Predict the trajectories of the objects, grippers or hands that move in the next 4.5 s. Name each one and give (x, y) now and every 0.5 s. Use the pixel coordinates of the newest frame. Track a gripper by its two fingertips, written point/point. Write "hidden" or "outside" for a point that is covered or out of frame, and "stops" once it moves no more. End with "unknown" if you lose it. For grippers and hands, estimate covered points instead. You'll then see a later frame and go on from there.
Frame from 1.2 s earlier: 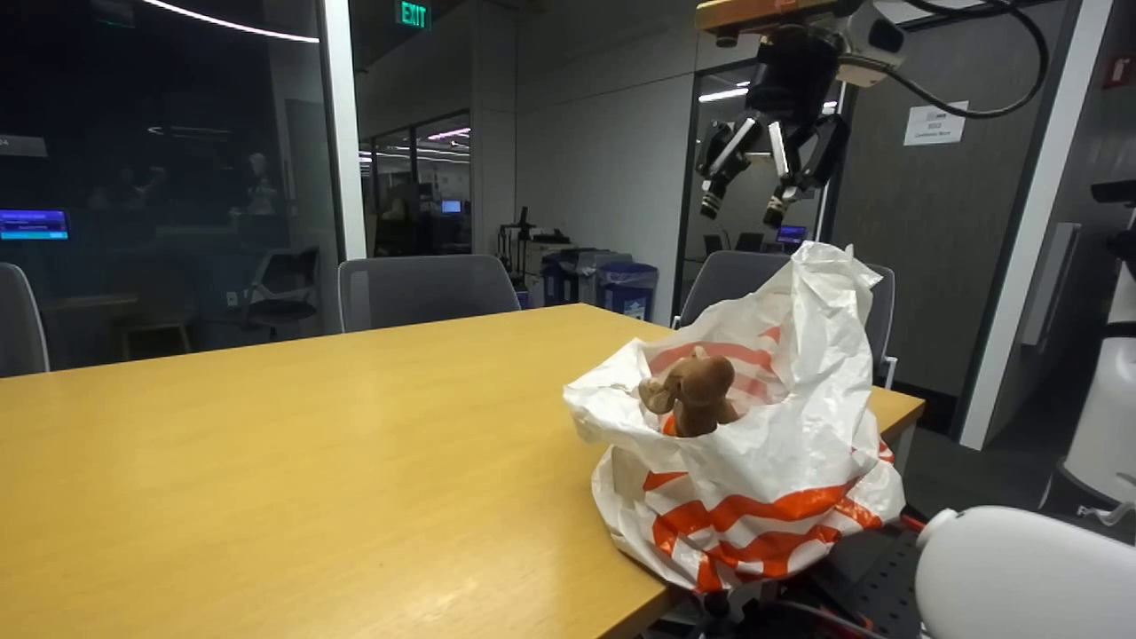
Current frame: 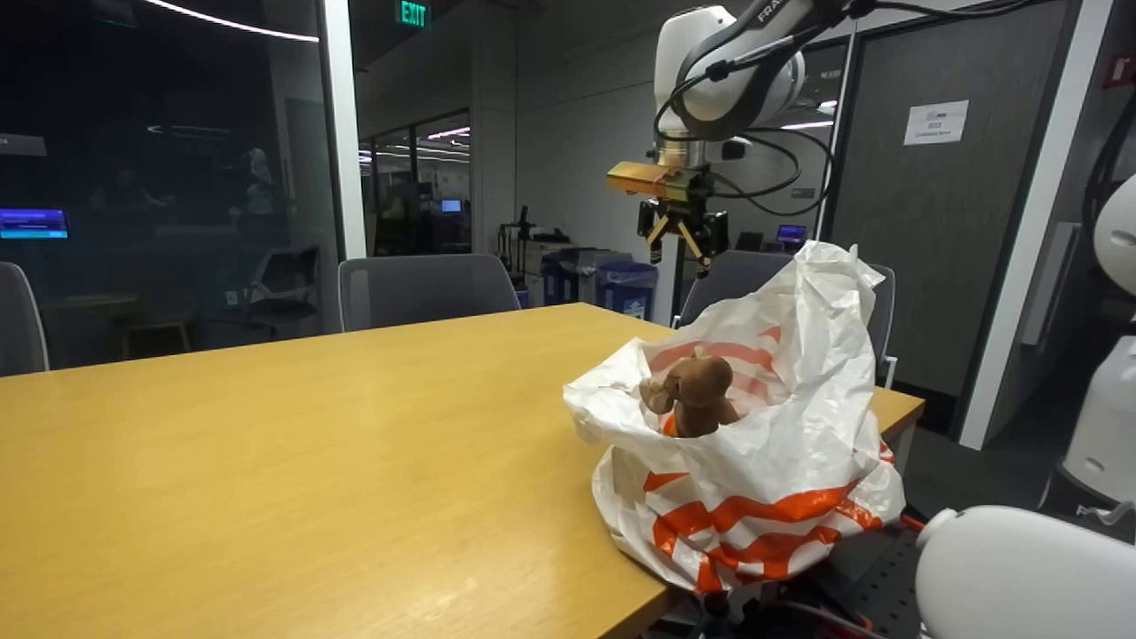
red plush radish with green leaves: hidden hidden hidden hidden hidden hidden hidden hidden (677, 293) (660, 264)
gripper: (701, 276)/(657, 263) (644, 323)/(610, 309) (621, 398)/(602, 382) (651, 392)/(644, 374) (672, 376)/(666, 358) (670, 394)/(666, 376) (661, 384)/(659, 377) (665, 335)/(665, 333) (650, 277)/(649, 275) (622, 246)/(622, 245)

